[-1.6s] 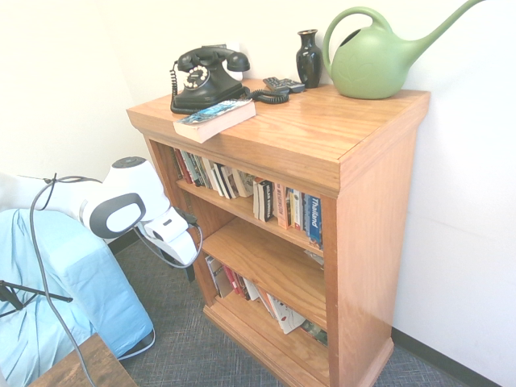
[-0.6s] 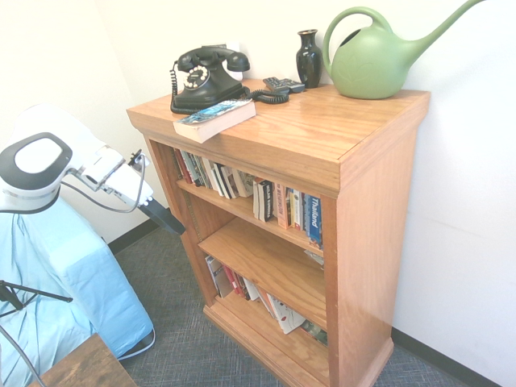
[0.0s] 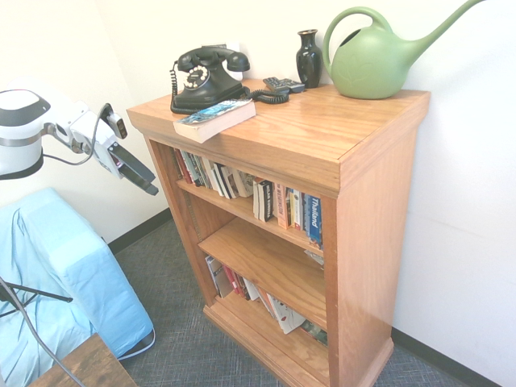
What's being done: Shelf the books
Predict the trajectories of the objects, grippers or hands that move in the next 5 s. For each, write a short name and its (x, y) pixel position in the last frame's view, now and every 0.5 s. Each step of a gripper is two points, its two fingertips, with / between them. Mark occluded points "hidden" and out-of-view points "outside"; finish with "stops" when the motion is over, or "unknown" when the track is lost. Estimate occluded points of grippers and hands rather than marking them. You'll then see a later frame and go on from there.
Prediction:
blue paperback book: (215, 119) (215, 119) (215, 119) (215, 119) (215, 119) (215, 119) (215, 119) (216, 119) (217, 119) (219, 116) (188, 128)
gripper: (158, 174)/(163, 186) (165, 152)/(173, 172) (173, 136)/(183, 161) (188, 127)/(199, 154) (188, 122)/(199, 149) (197, 115)/(209, 142) (197, 107)/(209, 134) (199, 106)/(212, 134) (204, 117)/(210, 130) (210, 123)/(212, 129) (181, 144)/(183, 149)

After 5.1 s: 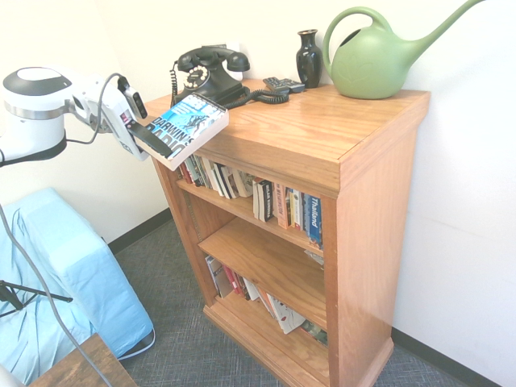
blue paperback book: (182, 131) (188, 163) (195, 196) (201, 229) (208, 222) (216, 214) (224, 205) (231, 197) (233, 192) (236, 188) (239, 186)
gripper: (174, 151)/(176, 155) (143, 219)/(143, 218) (174, 255)/(172, 253) (198, 251)/(195, 249) (205, 241)/(201, 239) (213, 233)/(210, 231) (223, 227)/(220, 226) (229, 211)/(226, 209) (232, 206)/(229, 205) (235, 200)/(232, 199) (241, 195)/(238, 194)

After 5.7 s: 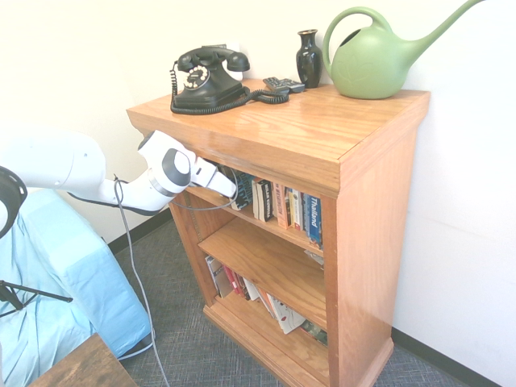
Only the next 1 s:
gripper: (246, 194)/(242, 193) (248, 194)/(243, 193) (244, 203)/(233, 198)

